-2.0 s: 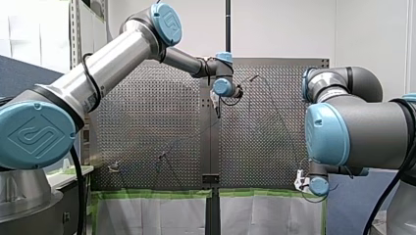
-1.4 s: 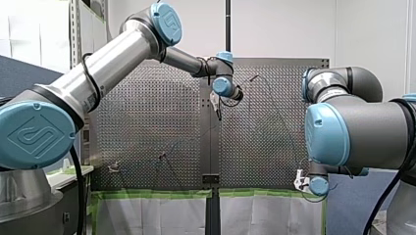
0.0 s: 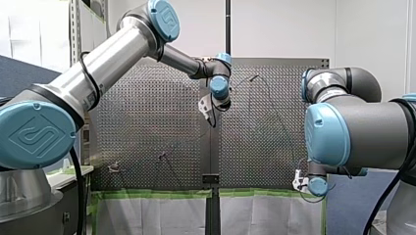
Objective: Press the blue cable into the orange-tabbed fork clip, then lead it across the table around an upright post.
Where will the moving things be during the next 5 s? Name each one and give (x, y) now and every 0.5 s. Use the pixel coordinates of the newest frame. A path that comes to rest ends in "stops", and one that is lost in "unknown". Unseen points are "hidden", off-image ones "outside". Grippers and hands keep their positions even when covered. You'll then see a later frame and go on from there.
robot's left gripper: (225, 104) (224, 104) (224, 94) (232, 89) (230, 78) (228, 49) (240, 52) (246, 60) (249, 65) (251, 68) (247, 70)

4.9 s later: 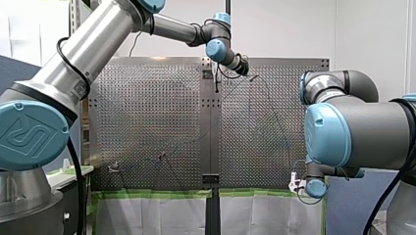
robot's left gripper: (247, 70) (247, 70) (241, 72) (240, 72) (240, 72) (235, 67) (229, 55) (223, 43) (217, 43) (215, 54) (212, 65)

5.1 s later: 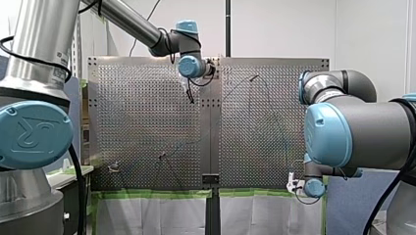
robot's left gripper: (211, 67) (208, 77) (202, 88) (194, 105) (187, 120) (181, 129) (174, 148) (179, 145) stops

